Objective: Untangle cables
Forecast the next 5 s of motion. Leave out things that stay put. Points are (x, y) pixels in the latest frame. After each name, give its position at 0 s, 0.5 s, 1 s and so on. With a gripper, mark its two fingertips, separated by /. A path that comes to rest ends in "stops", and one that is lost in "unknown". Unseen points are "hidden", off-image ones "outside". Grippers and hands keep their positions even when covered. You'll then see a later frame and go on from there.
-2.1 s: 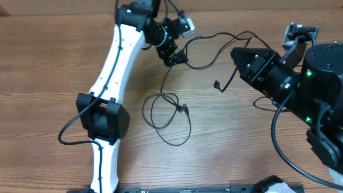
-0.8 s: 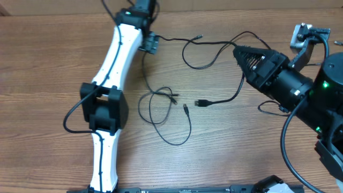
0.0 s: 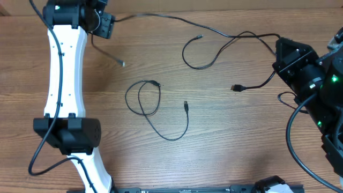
long thick black cable: (185, 28) (198, 34) (228, 45) (252, 43) (250, 65) (248, 66) (251, 73) (253, 81) (261, 89) (269, 86) (273, 82)
robot's left gripper: (94, 22)/(108, 27) (108, 33)/(108, 33) (112, 34)/(132, 43) (149, 41)/(162, 55) (154, 51)/(160, 59) (157, 59)/(162, 67) (178, 58)/(182, 68) (192, 70)/(196, 79) (215, 79)/(218, 88) (218, 82)/(222, 91) (224, 84)/(230, 97)
robot's right gripper: (281, 46)/(281, 46) (304, 47)/(304, 47) (342, 58)/(342, 58) outside outside outside outside outside outside outside outside

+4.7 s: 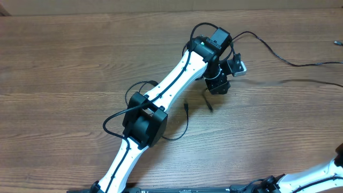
long thick black cable: (271, 83) (275, 82) (278, 81) (278, 80) (277, 78) (277, 78) (277, 78) (277, 78) (277, 78) (277, 78) (277, 75)
robot's left gripper: (221, 82)/(226, 93) (227, 87)/(232, 100) (226, 92)/(230, 103) (222, 99)/(226, 106) (221, 99)/(225, 107) (206, 87)/(220, 103) (156, 66)/(175, 74) (124, 61)/(145, 64) (119, 60)/(140, 62) stops
robot's right gripper: outside outside outside outside outside outside (287, 65)/(309, 82) (251, 78)/(275, 89) (224, 101)/(247, 109) (215, 99)/(237, 107) (207, 83)/(226, 92)

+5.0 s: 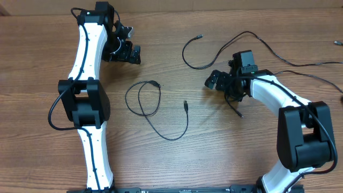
long thick black cable: (277, 75) (284, 74) stops
short thin black cable: (155, 107) (155, 107) (155, 107) (155, 107) (155, 107) (155, 107) (156, 107) (160, 109) (177, 117) (193, 120) (200, 118)
robot's left gripper: (119, 60)/(140, 62) (119, 60)/(140, 62) (119, 60)/(140, 62) (119, 60)/(140, 62) (119, 60)/(140, 62) (119, 60)/(140, 62) (119, 60)/(140, 62) (119, 60)/(140, 62) (119, 60)/(140, 62) (119, 60)/(140, 62) (120, 45)/(141, 48)
robot's right gripper: (207, 83)/(226, 92) (188, 80)/(206, 86) (185, 83)/(203, 92) (196, 99)/(218, 107) (180, 119)/(204, 122) (182, 121)/(206, 126) (193, 122)/(193, 122) (199, 128)/(199, 128) (221, 129)/(221, 129) (245, 124)/(245, 124) (249, 117)/(249, 117)

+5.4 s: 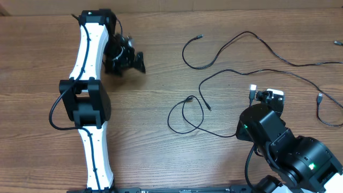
short thin black cable: (200, 118) (200, 118) (200, 118) (200, 118) (201, 112) (201, 113) (195, 117) (190, 120) (187, 124) (182, 123) (177, 122)
robot's left gripper: (126, 77)/(147, 73) (155, 100)/(174, 106) (153, 101)/(173, 111) (156, 101)/(175, 113) (170, 93)/(176, 97) (180, 104)/(180, 104) (165, 102)/(165, 102) (137, 88)/(137, 88) (127, 88)/(127, 88) stops
robot's right gripper: (248, 116)/(248, 116) (246, 114)/(246, 114) (246, 113)/(246, 113) (245, 112)/(245, 112) (245, 112)/(245, 112) (245, 112)/(245, 112) (251, 114)/(251, 114) (269, 130)/(269, 130) (295, 129)/(295, 129) (265, 115)/(290, 130) (225, 119)/(255, 119)

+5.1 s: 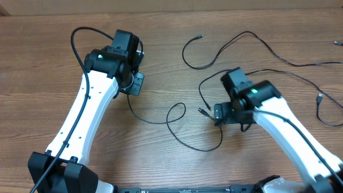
short thin black cable: (176, 122) (176, 122) (176, 122) (176, 122) (176, 121) (176, 120) (187, 116) (212, 116) (239, 114) (253, 112) (261, 116)
robot's left gripper: (129, 86)/(129, 86) (130, 85)/(131, 85) (131, 84)/(131, 84) (131, 84)/(131, 84) (131, 84)/(131, 84) (131, 84)/(131, 84) (135, 86)/(136, 86) (161, 93)/(161, 93) (175, 106)/(176, 106) (174, 114)/(175, 114) (177, 112)/(177, 112)
robot's right gripper: (221, 120)/(248, 117) (204, 115)/(227, 106) (209, 133)/(228, 124) (212, 129)/(227, 122) (219, 126)/(220, 126) (222, 129)/(222, 129) (240, 112)/(240, 112) (290, 117)/(290, 117) outside outside outside

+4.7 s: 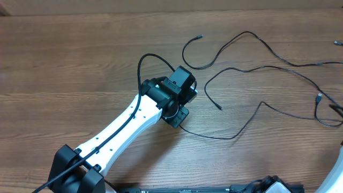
short thin black cable: (256, 113) (265, 118) (272, 123) (276, 124) stops
robot's left gripper: (174, 116)/(174, 116) (181, 106)/(182, 106) (185, 107)/(185, 107) (191, 105)/(191, 105) (192, 106)/(192, 107) (187, 107)/(193, 111) (169, 99)/(192, 109) (144, 89)/(169, 94) (138, 87)/(163, 91) stops
robot's right gripper: outside outside outside outside outside outside (264, 81)/(285, 94) (222, 95)/(243, 106) (220, 107)/(242, 118) (202, 124)/(226, 126) (201, 125)/(224, 127)

